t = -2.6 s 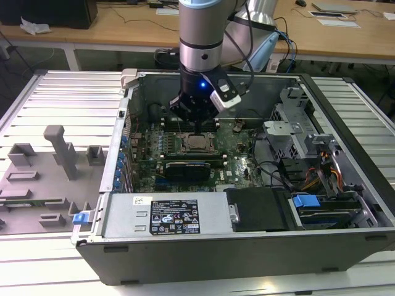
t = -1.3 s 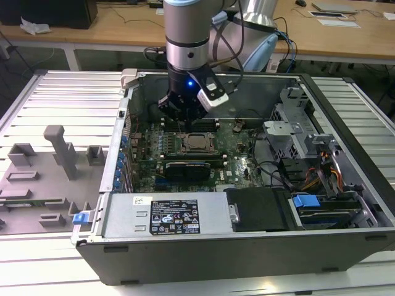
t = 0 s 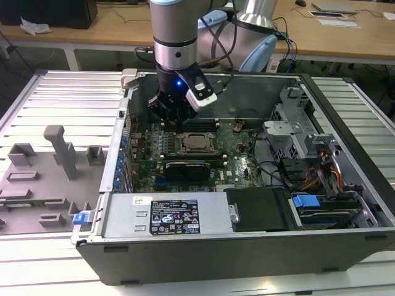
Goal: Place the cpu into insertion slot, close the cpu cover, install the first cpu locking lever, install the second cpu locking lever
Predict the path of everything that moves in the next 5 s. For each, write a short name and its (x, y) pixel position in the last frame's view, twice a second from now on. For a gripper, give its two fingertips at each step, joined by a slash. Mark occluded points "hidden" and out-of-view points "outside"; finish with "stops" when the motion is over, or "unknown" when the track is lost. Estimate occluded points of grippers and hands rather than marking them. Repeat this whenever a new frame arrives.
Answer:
first metal CPU locking lever: (179, 125) (179, 125) (179, 125) (179, 125) (179, 125) (179, 125) (179, 125) (180, 125) (185, 125) (192, 127) (194, 128)
gripper: (180, 132)/(180, 132) (178, 130)/(178, 130) (176, 128)/(175, 128) (174, 123)/(174, 123) (172, 121)/(172, 121) (172, 119)/(172, 119) (172, 119)/(172, 119) (175, 119)/(175, 119) (181, 119)/(181, 119) (197, 120)/(197, 120) (198, 120)/(198, 120)

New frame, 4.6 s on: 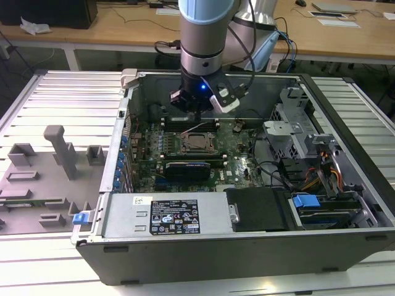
gripper: (197, 120)/(197, 120) (199, 120)/(199, 120) (200, 122)/(200, 122) (200, 123)/(200, 123) (200, 122)/(199, 122) (199, 123)/(199, 123) (200, 124)/(200, 124) stops

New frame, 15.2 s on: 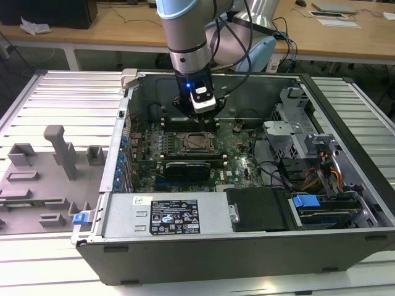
gripper: (205, 129)/(204, 129) (199, 130)/(199, 130) (197, 132)/(197, 132) (197, 136)/(197, 136) (198, 139)/(198, 139) (198, 139)/(198, 139) (198, 138)/(198, 138) (199, 134)/(199, 134) stops

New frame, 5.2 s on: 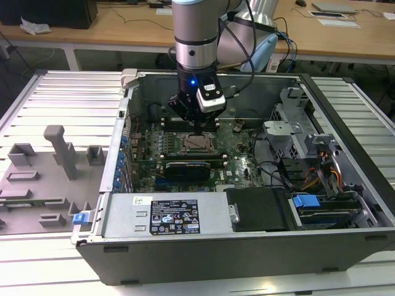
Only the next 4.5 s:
gripper: (199, 134)/(199, 134) (199, 138)/(199, 138) (200, 144)/(200, 144) (196, 147)/(196, 147) (195, 149)/(195, 149) (194, 151)/(194, 151) (191, 152)/(191, 152) (186, 151)/(186, 151) stops

